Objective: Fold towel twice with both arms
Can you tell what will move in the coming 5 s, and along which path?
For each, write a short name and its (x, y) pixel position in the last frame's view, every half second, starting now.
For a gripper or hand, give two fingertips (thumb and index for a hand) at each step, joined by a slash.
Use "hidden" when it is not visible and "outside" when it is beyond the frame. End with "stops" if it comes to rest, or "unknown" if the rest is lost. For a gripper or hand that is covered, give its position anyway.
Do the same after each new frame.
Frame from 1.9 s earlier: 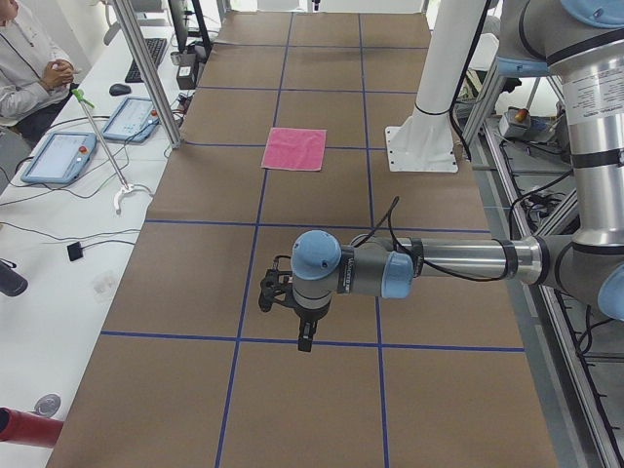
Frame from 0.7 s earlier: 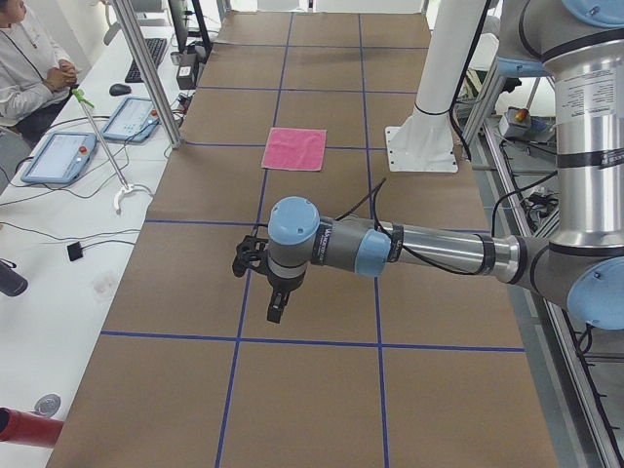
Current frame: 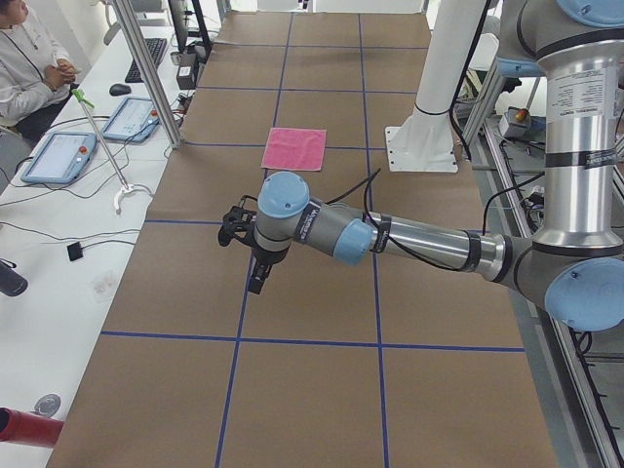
robot's left gripper: (256, 288)/(270, 257) (264, 249)/(271, 220) (278, 206)/(274, 179) (290, 189)/(282, 166) (303, 174)/(291, 153) (310, 168)/(297, 149) (318, 168)/(307, 149) (322, 170)/(313, 155) (319, 167)/(315, 159) stops
robot's right gripper: (305, 8)/(301, 2) (294, 30)/(295, 26) (287, 61)/(294, 59) (297, 95)/(308, 92) (306, 109)/(320, 109) (310, 115)/(325, 116) stops

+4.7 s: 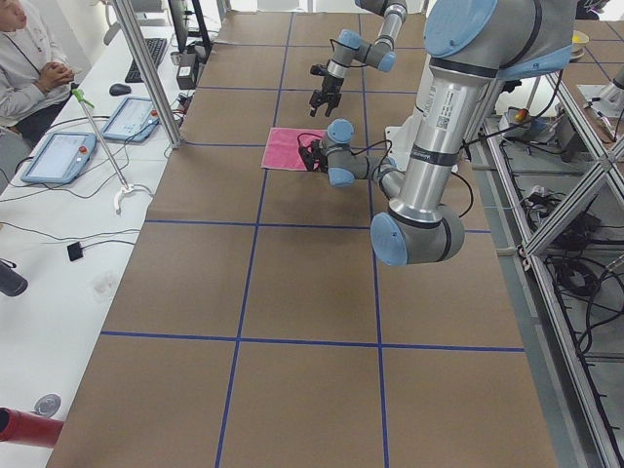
robot's right gripper: (312, 116)/(325, 116) (312, 116)/(326, 116) (312, 116)/(325, 116) (317, 120)/(330, 119) (322, 127)/(334, 125) (323, 129)/(330, 128) (323, 130)/(328, 129) stops

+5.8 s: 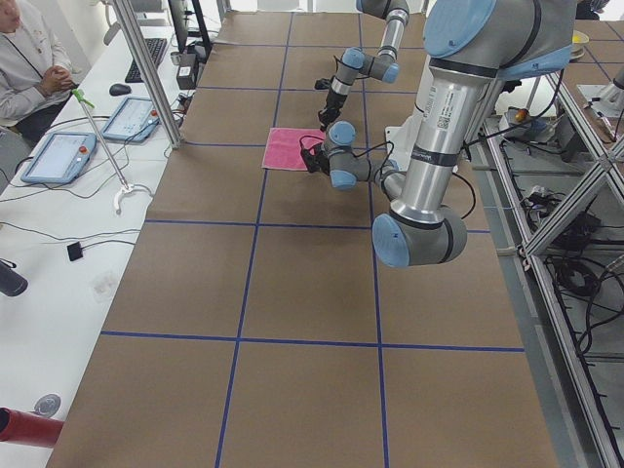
pink and grey towel: (294, 149) (305, 146) (315, 144) (322, 142) (320, 143) (317, 144) stops
robot's left gripper: (319, 166)/(318, 166) (322, 157)/(322, 157) (340, 140)/(340, 140) (341, 142)/(341, 142) (329, 150)/(329, 150) (320, 147)/(320, 147) (313, 148)/(313, 147) (310, 150)/(310, 149) (300, 153)/(294, 141) (306, 159)/(296, 139) (316, 162)/(309, 142)
robot's right gripper: (322, 130)/(322, 130) (324, 122)/(324, 122) (344, 108)/(344, 108) (342, 112)/(342, 112) (328, 116)/(328, 116) (322, 115)/(322, 115) (318, 114)/(318, 114) (315, 115)/(315, 115) (303, 112)/(312, 108) (299, 107)/(309, 99) (296, 96)/(300, 86)

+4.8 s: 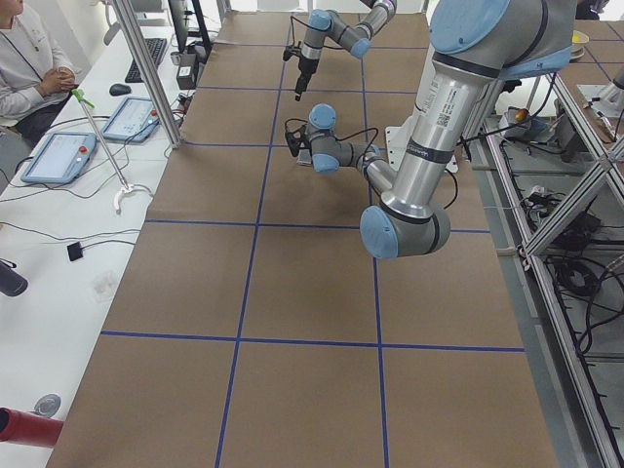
pink and grey towel: (314, 145) (314, 145) (314, 145) (314, 145) (314, 145) (314, 145) (314, 145) (314, 146) (309, 154) (305, 162) (302, 169)
hand on the left: (61, 72)/(73, 79) (59, 73)/(71, 80) (57, 72)/(69, 78) (54, 70)/(67, 76) (53, 69)/(65, 74) (51, 69)/(63, 73) (50, 68)/(61, 72) (50, 68)/(62, 72) (56, 68)/(66, 74) (63, 68)/(70, 76) (68, 67)/(73, 77)
hand on the right: (60, 68)/(70, 75) (59, 69)/(69, 76) (58, 68)/(67, 76) (58, 66)/(65, 75) (56, 64)/(62, 74) (55, 63)/(60, 73) (54, 61)/(58, 72) (54, 61)/(58, 72) outside outside outside
robot's left gripper: (312, 161)/(305, 141) (322, 164)/(317, 143) (325, 167)/(321, 148) (324, 166)/(320, 152) (325, 170)/(319, 156) (325, 169)/(319, 158) (325, 167)/(321, 159) (325, 166)/(321, 160) (323, 160)/(323, 160) (312, 165)/(312, 164) (303, 176)/(303, 176)
robot's right gripper: (297, 100)/(303, 91) (293, 85)/(294, 74) (291, 80)/(291, 69) (291, 80)/(291, 69) (291, 80)/(291, 69) (291, 80)/(291, 68) (291, 79)/(291, 68) (291, 79)/(291, 68) (291, 79)/(291, 68) (289, 72)/(289, 61) (287, 56)/(285, 44)

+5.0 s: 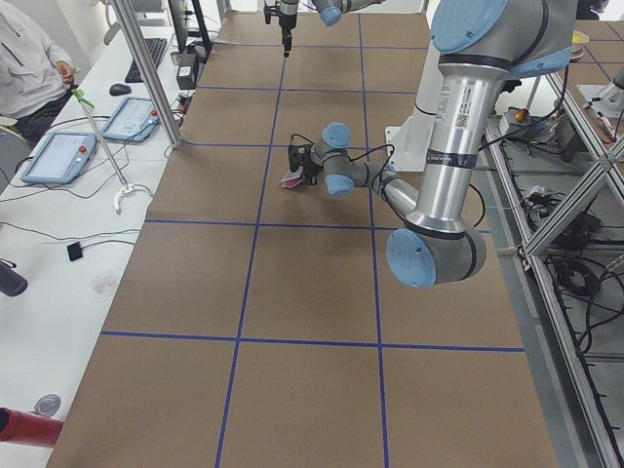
pink and grey towel: (301, 170) (306, 165) (309, 161) (310, 158) (311, 154) (311, 153) (311, 153) hidden (311, 153) stops
robot's left gripper: (303, 175)/(303, 175) (312, 172)/(312, 172) (318, 144)/(318, 144) (315, 133)/(316, 133) (317, 134)/(317, 130) (315, 140)/(317, 121) (302, 163)/(308, 146) (274, 213)/(287, 194) (278, 283)/(291, 256) (303, 324)/(314, 292) (320, 329)/(327, 294)
robot's right gripper: (287, 56)/(285, 45) (286, 54)/(284, 42) (286, 53)/(284, 42) (286, 53)/(284, 42) (286, 53)/(284, 42) (286, 48)/(284, 37) (296, 24)/(292, 13) (315, 9)/(311, 0) stops

